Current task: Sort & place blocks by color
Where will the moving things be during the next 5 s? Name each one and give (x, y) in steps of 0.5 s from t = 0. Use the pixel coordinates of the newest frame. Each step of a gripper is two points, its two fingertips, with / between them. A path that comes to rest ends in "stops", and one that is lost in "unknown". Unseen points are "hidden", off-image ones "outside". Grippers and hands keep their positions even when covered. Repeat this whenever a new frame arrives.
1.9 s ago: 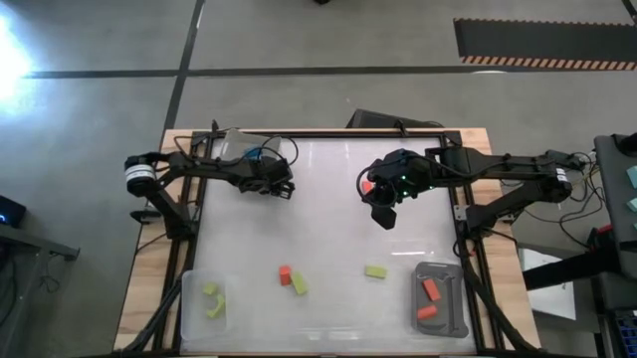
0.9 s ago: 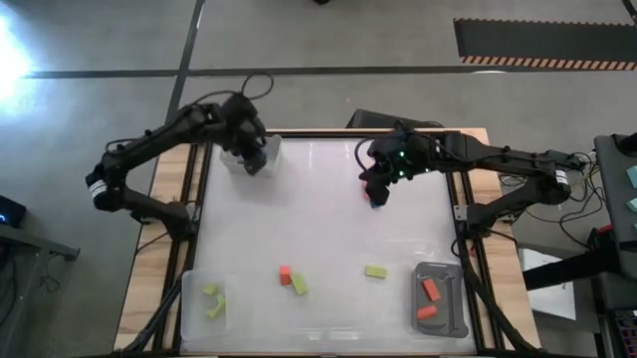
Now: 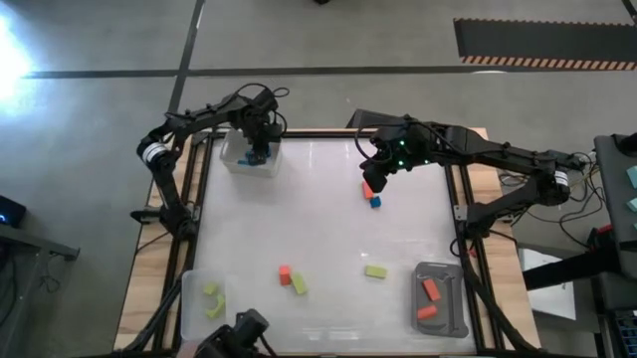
red rectangular block: (367, 189) (367, 189) (367, 189) (367, 189) (367, 189) (367, 189) (368, 190) (368, 192) (372, 199) (396, 253) (421, 298)
robot's left gripper: (267, 150)/(267, 156) (269, 149)/(268, 156) (270, 132)/(273, 140) (275, 109)/(281, 116) (276, 104)/(282, 111) (281, 106)/(287, 113) (281, 106)/(287, 113) (283, 102)/(288, 109) (284, 95)/(290, 102) stops
robot's right gripper: (361, 167)/(361, 167) (361, 167)/(361, 167) (357, 166)/(357, 166) (363, 178)/(363, 178) (365, 186)/(371, 184) (363, 191)/(374, 188) (364, 191)/(370, 190) (362, 179)/(368, 178) (365, 186)/(371, 186) (386, 259)/(393, 258) (420, 295)/(428, 294)

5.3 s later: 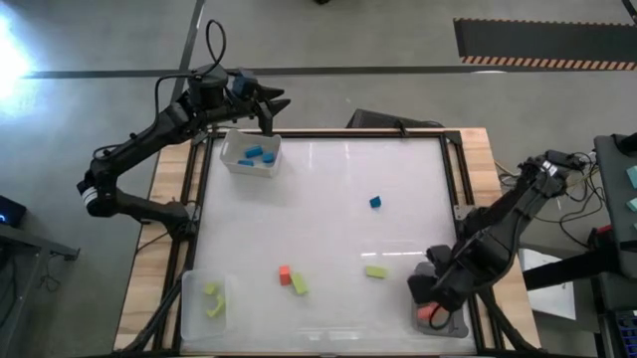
red rectangular block: (432, 306) hidden hidden hidden (429, 286) stops
robot's left gripper: (285, 93)/(290, 101) (284, 94)/(290, 101) (284, 94)/(290, 101) (285, 94)/(291, 101) (292, 102)/(297, 109) (328, 151)/(331, 160) (350, 185)/(352, 195) (362, 192)/(364, 202) (370, 194)/(373, 209) (373, 192)/(376, 206) (375, 191)/(379, 206)
robot's right gripper: (432, 298)/(439, 297) (434, 296)/(441, 295) (433, 286)/(440, 285) (430, 288)/(441, 286) (433, 301)/(442, 298) (424, 287)/(432, 285) (402, 237)/(408, 235) (400, 222)/(406, 220) (398, 216)/(405, 214) (398, 215)/(405, 213) (399, 210)/(405, 209)

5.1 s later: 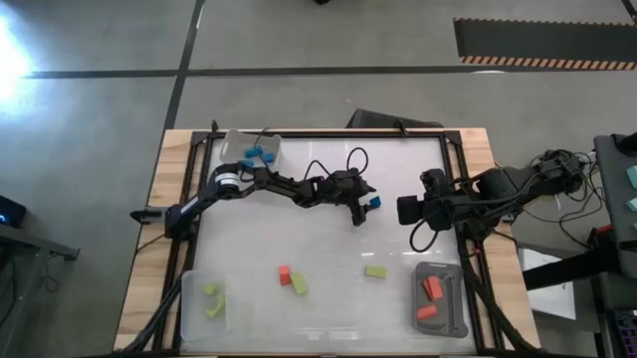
blue wedge block: (375, 202) (375, 202) (375, 201) (376, 198) (359, 173) hidden hidden hidden hidden (240, 154) hidden
robot's left gripper: (376, 191)/(379, 206) (376, 194)/(379, 208) (375, 198)/(377, 206) (376, 197)/(378, 203) (363, 172)/(364, 180) (291, 136)/(295, 142) (234, 135)/(240, 139) (228, 143)/(234, 147) (228, 146)/(233, 150) (226, 143)/(235, 151) (242, 142)/(253, 151)
robot's right gripper: (399, 209)/(406, 208) (399, 209)/(406, 208) (399, 209)/(406, 208) (399, 209)/(406, 208) (400, 208)/(407, 206) (400, 207)/(407, 204) (400, 207)/(406, 204) (400, 207)/(406, 205) (400, 207)/(406, 205) (400, 208)/(406, 205) (389, 225)/(395, 219)

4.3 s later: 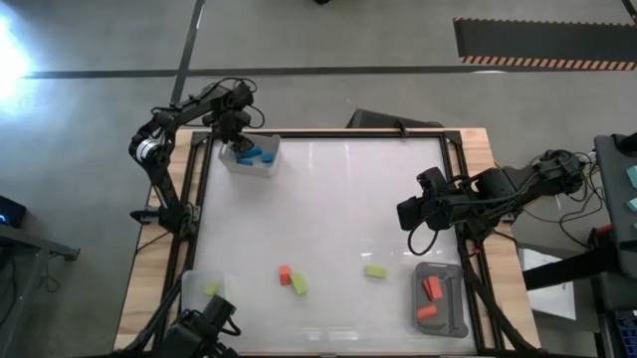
green rectangular block: (375, 271) (375, 271) (375, 271) (375, 271) hidden hidden hidden (362, 271) (340, 250) (325, 232) (322, 223)
robot's left gripper: (226, 145)/(235, 152) (230, 137)/(240, 146) (260, 164)/(268, 171) (283, 205)/(287, 218) (296, 228)/(298, 243) (300, 225)/(302, 241) (301, 222)/(303, 238) (310, 223)/(311, 241) (318, 219)/(319, 237) (319, 217)/(320, 234) (328, 215)/(330, 232)
robot's right gripper: (400, 207)/(406, 205) (396, 213)/(402, 209) (379, 246)/(382, 238) (368, 274)/(369, 264) (378, 284)/(377, 268) (381, 280)/(383, 265) (380, 276)/(381, 268) (370, 277)/(371, 270) (343, 259)/(344, 251) (326, 243)/(325, 236) (323, 236)/(322, 230)

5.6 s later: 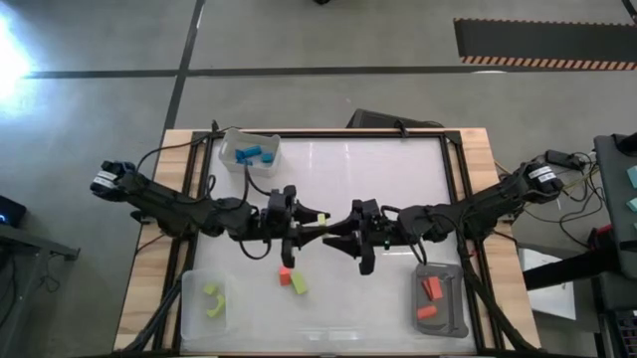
green rectangular block: (322, 226) (282, 249) (218, 287) (190, 303) (191, 303) (197, 305) stops
robot's left gripper: (330, 218)/(331, 227) (303, 229)/(306, 235) (229, 279)/(235, 283) (189, 296)/(198, 300) (190, 295)/(199, 298) (191, 297)/(201, 301) (191, 301)/(206, 307) (221, 302)/(234, 309) (267, 277)/(280, 282) (275, 271)/(288, 277) (276, 265)/(289, 271)
robot's right gripper: (323, 238)/(322, 230) (332, 237)/(333, 223) (334, 232)/(336, 219) (334, 231)/(337, 218) (334, 232)/(337, 219) (334, 232)/(337, 218) (334, 232)/(337, 219) (334, 231)/(337, 219) (334, 234)/(337, 221) stops

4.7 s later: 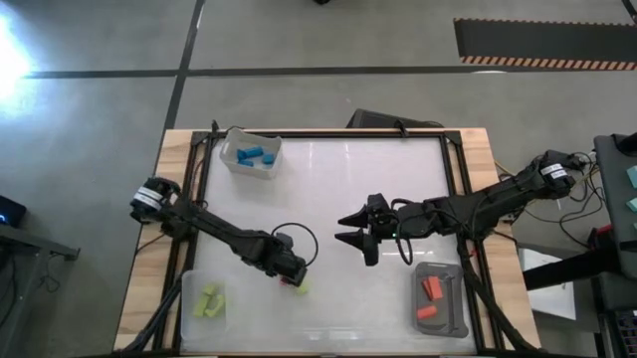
red wedge block: (285, 274) (285, 274) (285, 274) hidden (298, 259) (311, 250) (327, 239) (337, 238) (338, 239) (342, 242) (379, 262)
robot's left gripper: (275, 268)/(289, 274) (276, 265)/(290, 272) (274, 268)/(288, 274) (276, 272)/(285, 276) (280, 269)/(286, 272) (313, 245)/(315, 254) (328, 237)/(328, 247) (337, 236)/(337, 246) (339, 236)/(339, 246) (336, 233)/(336, 251) (329, 232)/(330, 251)
robot's right gripper: (335, 235)/(338, 223) (335, 237)/(338, 224) (335, 237)/(338, 224) (335, 236)/(338, 224) (336, 239)/(338, 227) (338, 251)/(338, 236) (337, 246)/(335, 230) (336, 244)/(334, 228) (336, 240)/(335, 232) (337, 241)/(336, 234) (369, 264)/(370, 258)

